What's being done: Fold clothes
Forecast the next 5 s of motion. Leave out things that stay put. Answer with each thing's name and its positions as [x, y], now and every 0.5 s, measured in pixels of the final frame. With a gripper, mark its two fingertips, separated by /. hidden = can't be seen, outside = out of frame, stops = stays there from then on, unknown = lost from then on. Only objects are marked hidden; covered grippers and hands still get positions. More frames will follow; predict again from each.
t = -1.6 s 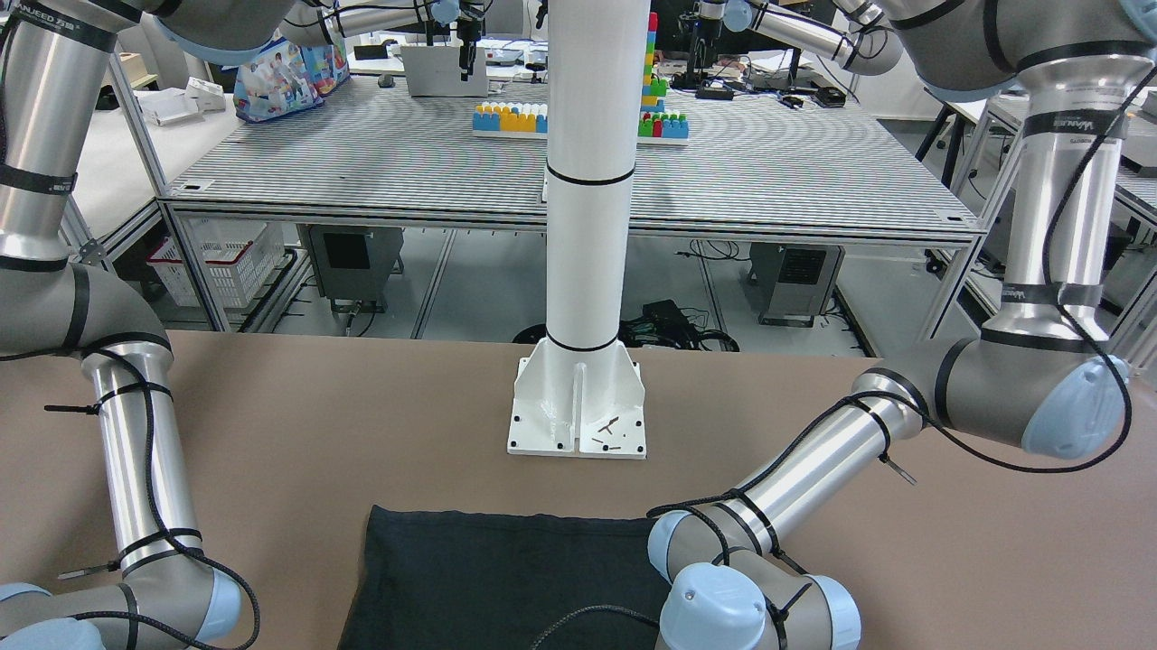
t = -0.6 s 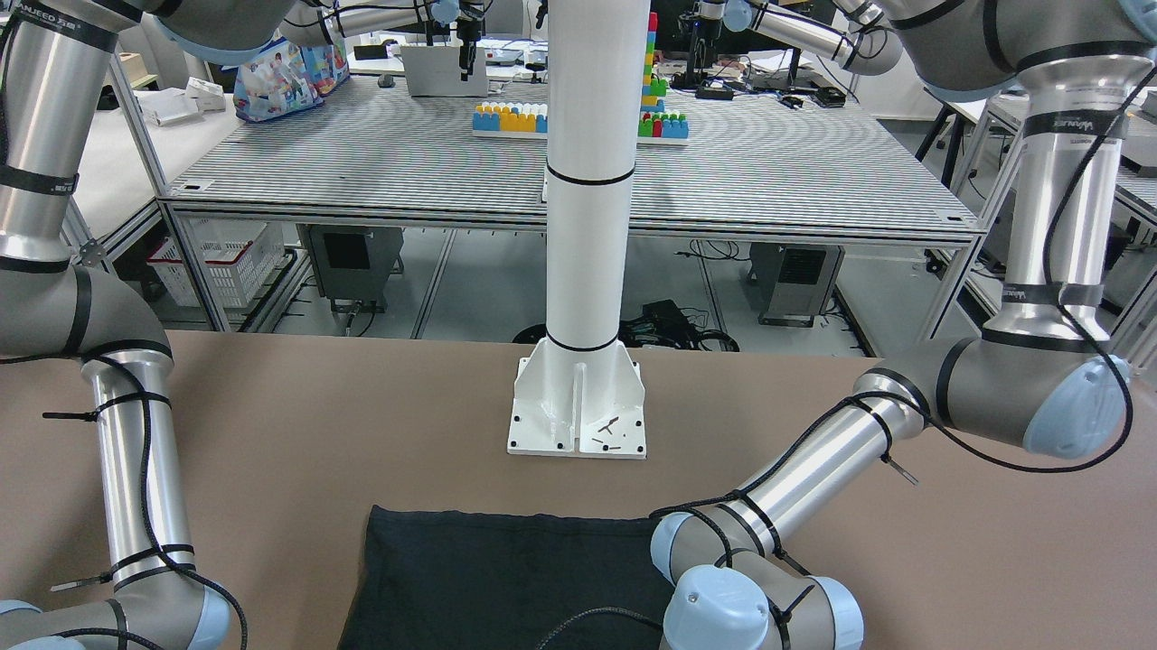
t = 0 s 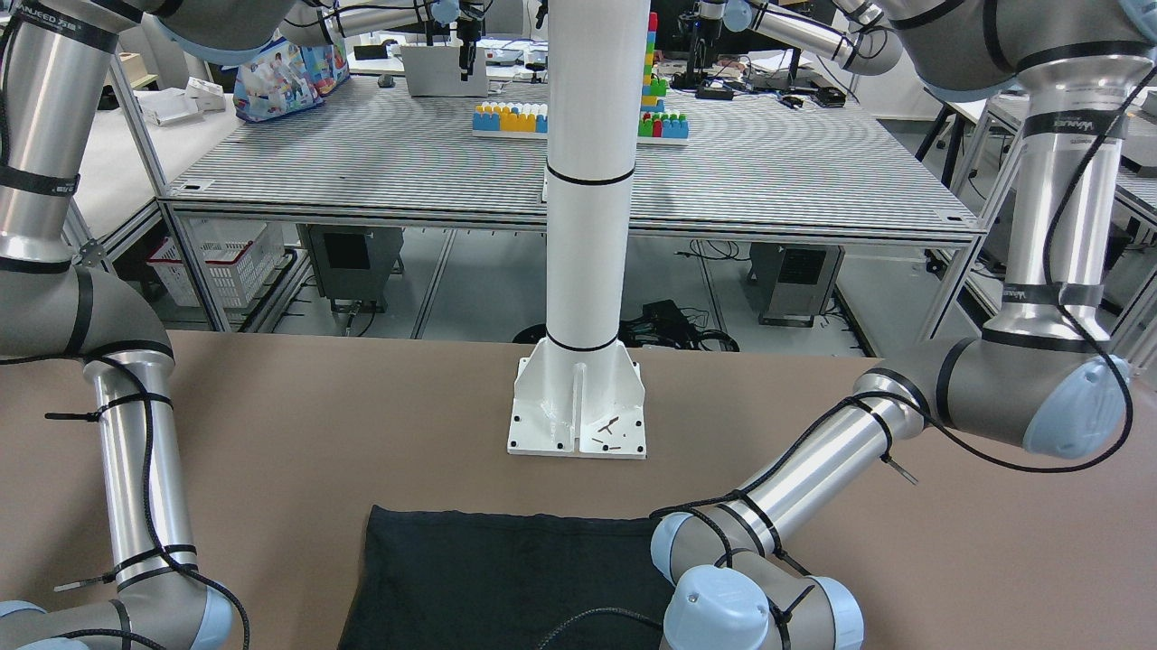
left gripper: outside outside outside outside outside outside outside [456, 547]/[510, 543] [423, 528]/[472, 529] [381, 505]/[424, 512] [364, 502]/[407, 509]
right gripper: outside outside outside outside outside outside outside [669, 572]/[727, 578] [682, 549]/[734, 553] [699, 522]/[744, 525] [702, 522]/[748, 524]

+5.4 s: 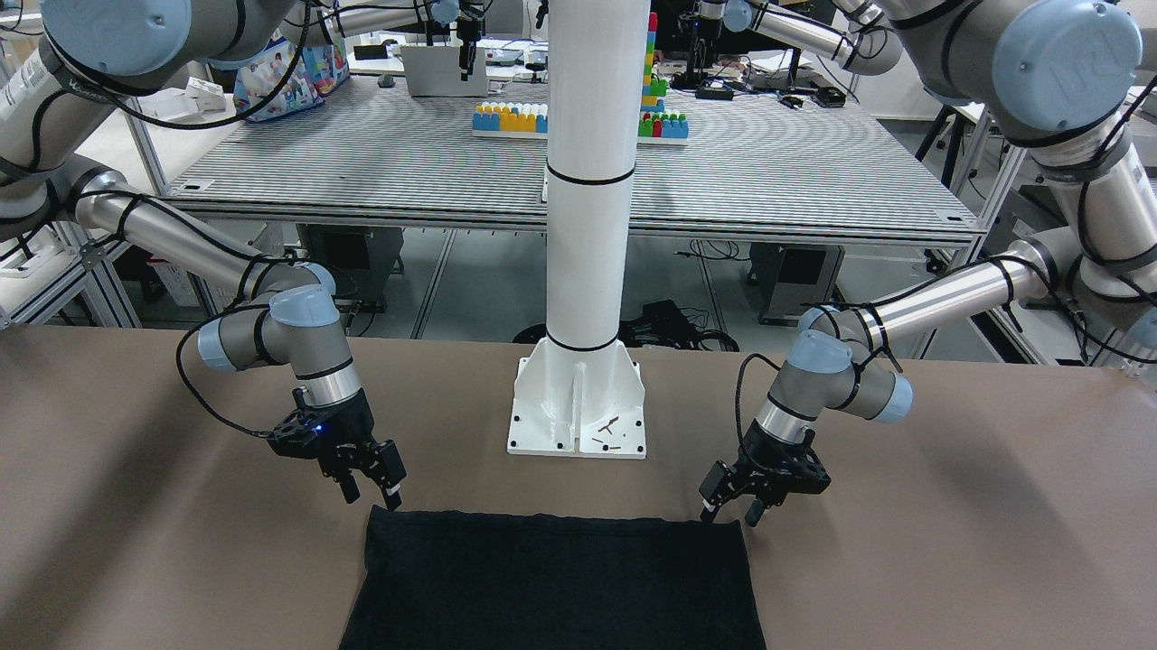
left gripper: [351, 500]/[394, 507] [351, 500]/[395, 507] [351, 500]/[395, 507] [352, 501]/[396, 508] [356, 503]/[395, 509] [360, 506]/[395, 510] [365, 506]/[394, 509] [372, 501]/[392, 503] [379, 497]/[389, 497] [380, 473]/[387, 473] [379, 447]/[387, 447]
right gripper: [705, 522]/[750, 524] [714, 523]/[745, 524] [723, 523]/[739, 525] [729, 521]/[736, 523] [731, 515]/[738, 517] [733, 509]/[740, 510] [735, 505]/[742, 507] [737, 511]/[745, 513] [740, 518]/[747, 519] [734, 489]/[741, 491] [724, 450]/[731, 452]

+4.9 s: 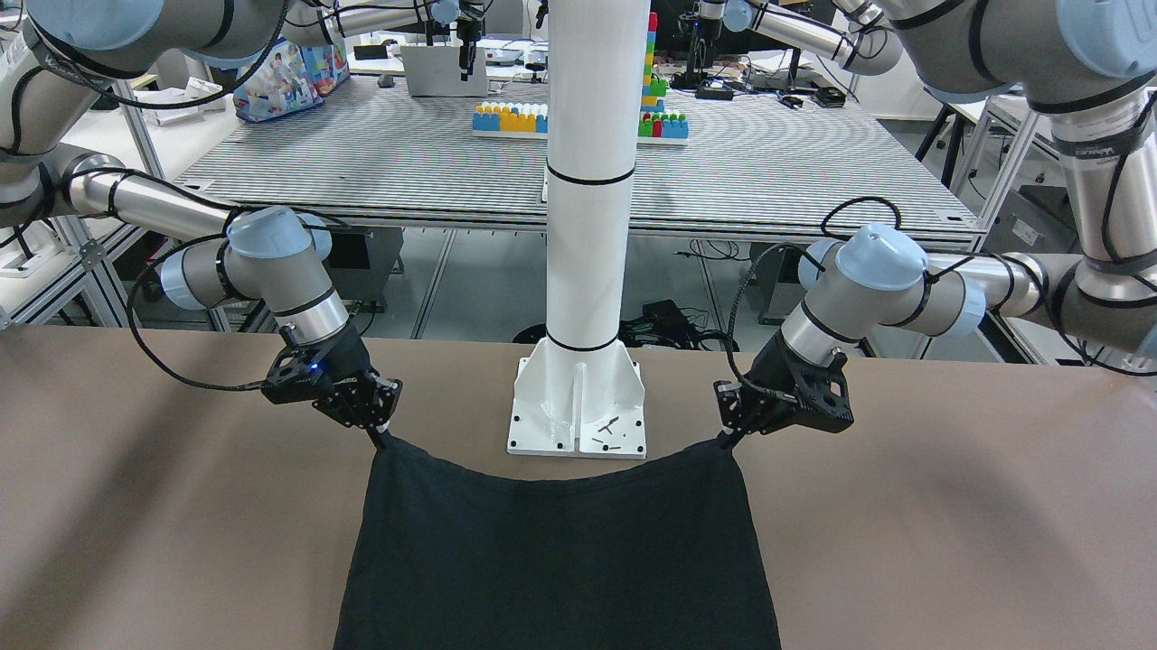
dark garment: [557, 560] [558, 563] [559, 566] [560, 568] [539, 596] [514, 627] [502, 631] [491, 633] [481, 636] stops
left gripper: [378, 444]/[385, 444] [387, 460]/[394, 460] [396, 477]/[404, 477] [406, 493]/[413, 493] outside outside outside outside outside outside outside
right gripper: [723, 446]/[730, 448] [728, 471]/[735, 473] [732, 496]/[740, 498] [737, 521]/[744, 522] outside outside outside outside outside outside outside

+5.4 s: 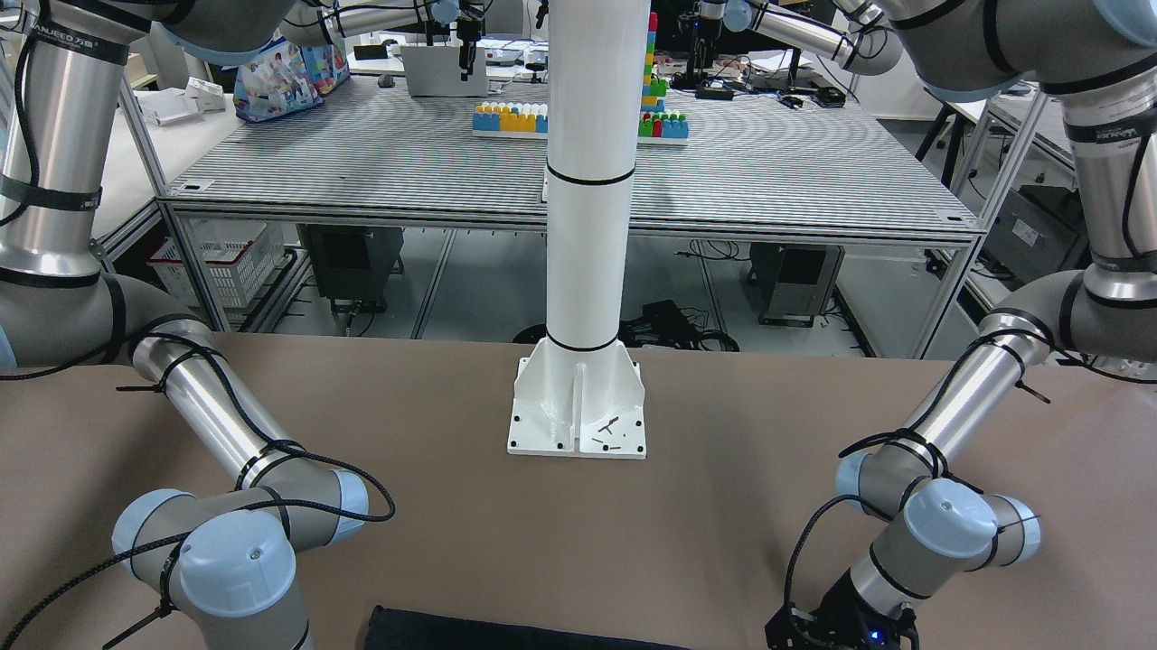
dark garment: [481, 636] [481, 636] [484, 635] [518, 634] [552, 632] [586, 630] [589, 631] [590, 631] [591, 632] [596, 630] [601, 629]

